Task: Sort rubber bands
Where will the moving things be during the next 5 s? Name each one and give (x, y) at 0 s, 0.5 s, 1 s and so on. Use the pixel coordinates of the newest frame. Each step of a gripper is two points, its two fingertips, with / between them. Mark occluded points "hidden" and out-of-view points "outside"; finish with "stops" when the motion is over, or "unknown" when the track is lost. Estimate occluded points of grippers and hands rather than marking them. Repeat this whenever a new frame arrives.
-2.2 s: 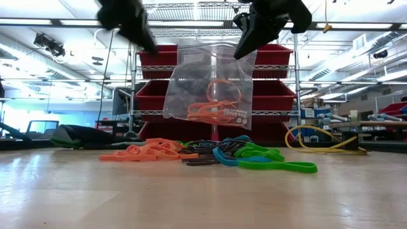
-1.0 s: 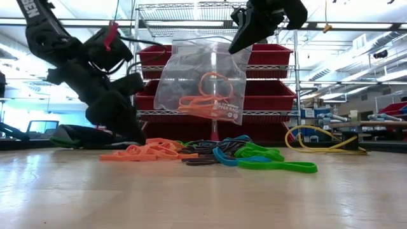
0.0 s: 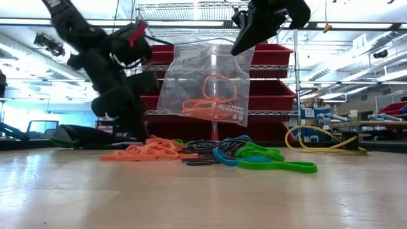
clear zipper bag: (207, 80) (207, 80) (203, 82) (200, 101) (199, 99) (195, 93) (198, 95) (200, 96) (199, 84) (202, 67) (205, 59)
orange rubber band: (153, 141) (159, 84) (182, 29) (207, 47) (201, 53) (196, 49) (196, 58) (196, 67) (208, 92) (217, 92) (217, 85)
bundle of orange rubber bands: (211, 102) (211, 102) (206, 107) (205, 128) (205, 127) (203, 124) (208, 124) (213, 125) (206, 113) (207, 92) (209, 84)
robot's left gripper: (149, 143)/(149, 143) (154, 84)/(154, 84) (179, 17)/(179, 17) (204, 45)/(204, 45) (196, 57)/(196, 57) (198, 47)/(198, 47) (200, 57)/(200, 57) (197, 50)/(194, 58) (163, 34)/(160, 39) (142, 103)/(136, 109) (140, 150)/(137, 154)
robot's right gripper: (233, 54)/(233, 54) (233, 54)/(233, 54) (227, 54)/(227, 54) (227, 81)/(227, 81) (222, 73)/(222, 73) (219, 68)/(219, 68) (219, 68)/(219, 68) (219, 69)/(219, 69) (220, 62)/(220, 62) (229, 37)/(229, 37) (229, 36)/(229, 36)

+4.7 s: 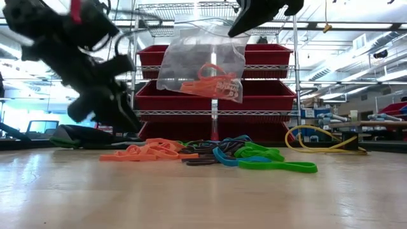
clear zipper bag: (205, 59) (205, 59) (205, 59) (207, 70) (204, 85) (202, 91) (202, 91) (203, 92) (214, 78) (234, 59) (240, 57)
orange rubber band: (217, 85) (217, 85) (217, 85) (222, 99) (220, 113) (219, 120) (219, 120) (220, 120) (228, 104) (250, 83) (258, 83)
orange rubber band: (146, 146) (146, 140) (147, 134) (180, 27) (195, 26) (199, 41) (197, 45) (203, 82) (219, 100) (242, 80) (250, 78)
bundle of orange rubber bands: (209, 83) (209, 84) (209, 84) (212, 97) (211, 114) (209, 122) (210, 122) (211, 123) (220, 109) (241, 88) (249, 88)
robot's left gripper: (140, 125)/(137, 133) (143, 155)/(142, 157) (145, 130)/(145, 130) outside (203, 20)/(203, 20) (199, 35)/(199, 35) (195, 40)/(195, 40) (194, 47)/(192, 43) (170, 41)/(166, 36) (143, 99)/(135, 92) (138, 141)/(133, 140)
robot's right gripper: (230, 36)/(230, 36) (229, 36)/(229, 36) (230, 36)/(230, 36) (234, 49)/(234, 49) (226, 67)/(226, 67) (226, 67)/(226, 67) (226, 67)/(226, 67) (226, 67)/(226, 67) (235, 55)/(235, 55) (262, 28)/(262, 28) (259, 32)/(259, 32)

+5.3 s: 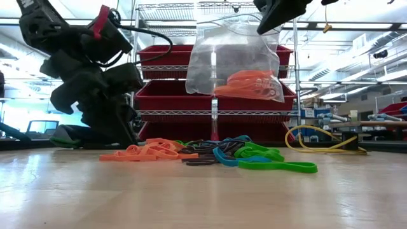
clear zipper bag: (236, 57) (233, 55) (232, 54) (231, 53) (230, 52) (228, 50) (227, 49) (224, 47) (225, 49) (227, 56) (229, 63)
orange rubber band: (253, 84) (250, 82) (248, 81) (246, 80) (245, 79) (243, 77) (243, 76) (240, 74) (240, 75) (243, 82) (245, 89)
orange rubber band: (245, 78) (242, 77) (241, 76) (240, 75) (239, 74) (237, 72) (236, 71) (233, 69) (234, 71) (237, 78) (240, 86)
orange rubber band: (130, 151) (132, 151) (128, 152) (124, 152) (121, 153) (126, 145) (156, 93) hidden hidden hidden (228, 24)
bundle of orange rubber bands: (244, 88) (241, 87) (239, 86) (238, 85) (237, 84) (235, 81) (234, 81) (231, 78) (232, 80) (235, 86) (238, 93)
robot's left gripper: (136, 149)/(131, 148) (140, 151)/(140, 151) (151, 103)/(151, 103) (150, 68)/(150, 68) (111, 139)/(98, 139) (106, 163)/(104, 164) (155, 39)/(154, 39) outside outside outside (223, 12)/(223, 12)
robot's right gripper: (259, 32)/(259, 32) (258, 31)/(258, 31) (257, 31)/(257, 31) (257, 30)/(257, 30) (256, 29)/(256, 29) (253, 26)/(253, 26) (253, 26)/(253, 26) (249, 22)/(249, 22) (250, 25)/(250, 25) (254, 39)/(254, 39) (248, 36)/(248, 36)

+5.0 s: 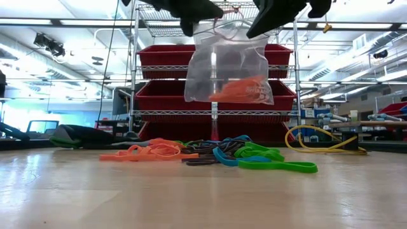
clear zipper bag: (230, 63) (238, 63) (232, 58) (225, 56) stops
orange rubber band: (245, 89) (259, 82) (251, 83) (241, 85) (239, 83) stops
orange rubber band: (240, 87) (251, 80) (244, 81) (234, 83) (232, 81) stops
orange rubber band: (228, 24) (225, 39) (230, 43) (223, 72) (219, 74) (215, 76) stops
orange rubber band: (161, 142) (161, 142) (161, 142) (161, 142) (161, 142) (161, 142) (161, 142) (161, 142) (159, 140) (162, 65) (172, 34)
bundle of orange rubber bands: (238, 94) (252, 88) (243, 88) (232, 89) (231, 87) stops
robot's left gripper: (222, 14)/(222, 14) (216, 32)/(216, 30) (219, 26)/(219, 19) (204, 15)/(203, 7) (158, 31)/(156, 25) (136, 121)/(132, 120) (134, 144)/(129, 144) (148, 158)/(146, 160) (146, 153)/(146, 153) (158, 57)/(158, 57) (158, 48)/(158, 48)
robot's right gripper: (248, 36)/(248, 36) (246, 33)/(246, 33) (243, 31)/(243, 31) stops

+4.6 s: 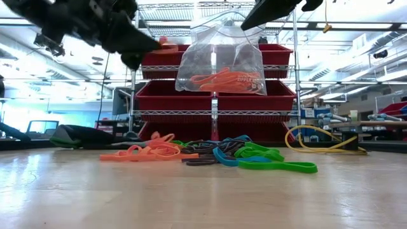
clear zipper bag: (223, 53) (224, 53) (226, 57) (227, 60) (231, 62) (234, 61) (234, 61) (230, 61) (223, 61) stops
orange rubber band: (236, 81) (237, 82) (240, 85) (243, 88) (249, 87) (256, 84) (256, 85) (251, 86) (240, 88) (234, 88) (236, 86)
orange rubber band: (229, 80) (230, 80) (233, 83) (236, 87) (242, 87) (249, 84) (249, 85) (245, 87) (234, 87) (227, 86) (229, 84)
orange rubber band: (212, 77) (213, 78) (215, 82) (216, 86) (222, 88) (230, 87) (230, 87) (229, 87) (216, 86) (207, 85) (208, 85)
orange rubber band: (163, 46) (174, 31) (193, 29) (211, 28) (221, 28) (220, 29) (219, 26) (220, 21) (222, 54) (225, 78) (226, 77)
bundle of orange rubber bands: (229, 85) (230, 86) (233, 89) (236, 92) (242, 92) (250, 90) (250, 91) (246, 92) (234, 93) (227, 92) (229, 91)
robot's left gripper: (159, 47)/(159, 47) (166, 28)/(166, 28) outside (222, 17)/(222, 17) (210, 35)/(210, 35) (209, 31)/(209, 31) (214, 25)/(209, 26) (215, 20)/(209, 21) outside outside (153, 100)/(142, 100)

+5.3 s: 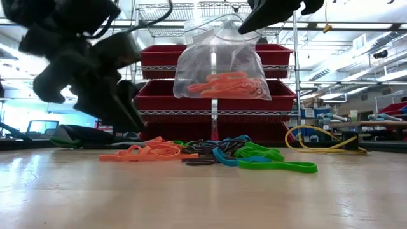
orange rubber band: (162, 143) (163, 143) (172, 119) (167, 50) hidden (228, 22) (227, 46) (226, 71) (226, 81) stops
robot's left gripper: (144, 130)/(136, 131) (149, 146)/(145, 147) (163, 110)/(163, 110) outside outside (212, 14)/(212, 14) (208, 26)/(208, 25) (190, 6)/(192, 0) (158, 82)/(156, 82) (145, 136)/(142, 134) (157, 152)/(155, 151)

